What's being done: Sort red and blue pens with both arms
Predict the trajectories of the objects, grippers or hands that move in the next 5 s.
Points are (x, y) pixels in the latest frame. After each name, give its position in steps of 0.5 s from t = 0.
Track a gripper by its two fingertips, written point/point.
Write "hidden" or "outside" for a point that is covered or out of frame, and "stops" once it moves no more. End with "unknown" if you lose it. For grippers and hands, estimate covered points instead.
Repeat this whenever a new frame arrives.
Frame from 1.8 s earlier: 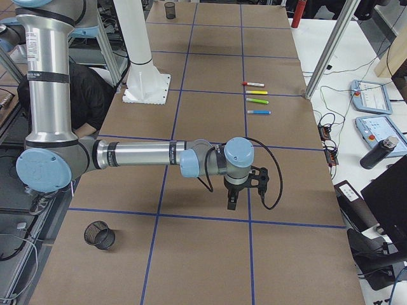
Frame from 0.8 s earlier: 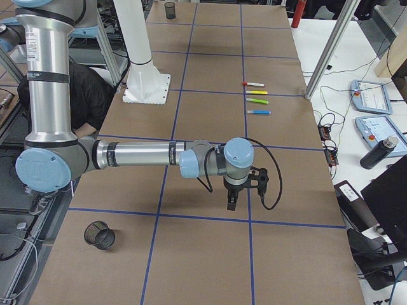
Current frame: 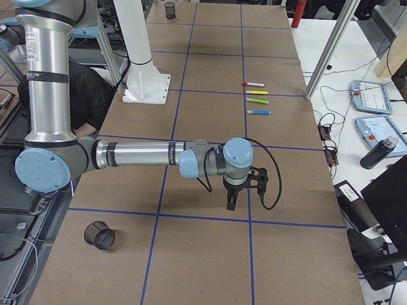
robot's left gripper: outside/(231, 1) outside/(231, 1) outside/(232, 1) outside/(234, 0) outside/(242, 4) (254, 11)/(251, 17) (260, 30)/(258, 36) (255, 55)/(255, 63) (253, 70)/(253, 78) (250, 77)/(250, 85) (248, 80)/(248, 87)
robot's right gripper: (234, 184)/(231, 206) (234, 184)/(232, 205) (235, 183)/(232, 205) (237, 181)/(234, 202) (242, 173)/(241, 194) (245, 166)/(245, 186) (250, 153)/(252, 172) (252, 147)/(254, 165) (252, 136)/(254, 153) (254, 124)/(255, 140) (255, 118)/(256, 133)

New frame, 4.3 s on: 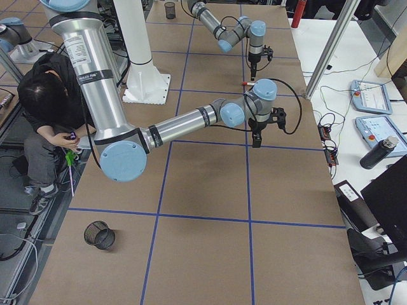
white pen with red cap: (254, 84) (254, 84) (254, 84) (254, 84) (254, 84) hidden hidden hidden hidden hidden (262, 40)
robot's left gripper: (251, 74)/(251, 82) (249, 78)/(249, 86) (248, 81)/(247, 87) (247, 82)/(247, 88) (247, 83)/(247, 87) (247, 84)/(247, 86) (254, 75)/(254, 77) (258, 62)/(259, 63) (257, 46)/(258, 47) (255, 42)/(255, 43) (255, 42)/(255, 43)
robot's right gripper: (253, 130)/(255, 146) (255, 120)/(256, 135) (256, 117)/(257, 133) (256, 117)/(257, 132) (256, 117)/(257, 132) (256, 116)/(257, 132) (257, 112)/(258, 127) (256, 104)/(258, 117) (257, 102)/(258, 113) (254, 104)/(255, 114) (252, 105)/(253, 115)

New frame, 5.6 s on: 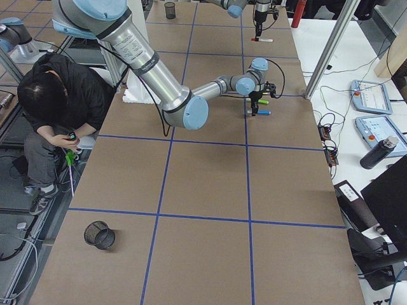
blue pen: (259, 112) (259, 112) (259, 112) (261, 112) (264, 111) (262, 126) (252, 151) (235, 174) (211, 195) (187, 216) (185, 213)
white pen with red cap: (262, 40) (262, 40) (262, 40) (262, 38) (263, 33) (263, 29) hidden hidden hidden hidden hidden
robot's left gripper: (255, 42)/(255, 43) (255, 42)/(255, 43) (255, 42)/(255, 43) (255, 42)/(255, 44) (255, 39)/(255, 40) (255, 27)/(255, 28) (245, 12)/(245, 14) outside outside outside outside
robot's right gripper: (252, 108)/(253, 116) (252, 111)/(253, 117) (253, 112)/(254, 116) (255, 109)/(255, 111) (259, 106)/(259, 107) (259, 125)/(260, 127) (251, 149)/(252, 151) (228, 181)/(230, 183) (196, 209)/(198, 212) (178, 218)/(179, 221) (177, 213)/(178, 217)

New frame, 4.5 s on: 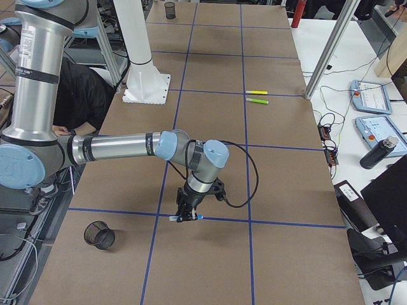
blue pen: (186, 217) (185, 213) (185, 210) (186, 208) (186, 206) (187, 205) (181, 206) (176, 206) (151, 211) (123, 215) (100, 218)
robot's right gripper: (178, 217)/(179, 221) (177, 213)/(178, 217) (176, 208)/(177, 212) (177, 207)/(178, 211) (178, 206)/(179, 210) (178, 205)/(179, 209) (178, 205)/(179, 209) (169, 205)/(170, 209) (147, 210)/(147, 214) (117, 216)/(116, 220) (91, 211)/(89, 216)

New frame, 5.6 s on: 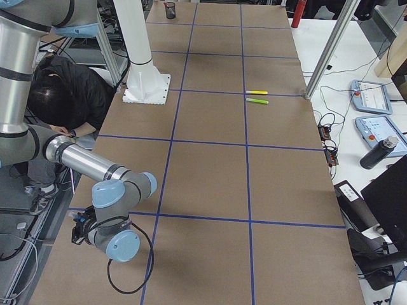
blue pen: (79, 219) (78, 222) (77, 225) (89, 229) (99, 232) stops
robot's right gripper: (80, 215)/(77, 219) (76, 217)/(73, 221) (78, 219)/(71, 226) (87, 218)/(69, 238) (110, 235)/(93, 258) (150, 248)/(136, 274) (201, 236)/(194, 262) (227, 209)/(226, 233) (237, 198)/(235, 220) (242, 185)/(240, 207) (243, 181)/(240, 203)

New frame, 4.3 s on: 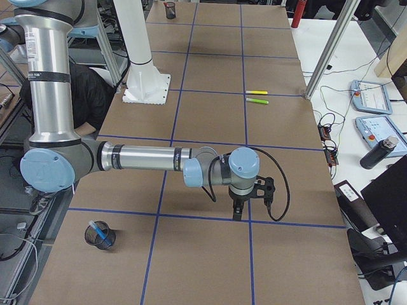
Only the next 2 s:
robot's right gripper: (240, 193)/(237, 215) (243, 182)/(240, 204) (242, 182)/(239, 203) stops

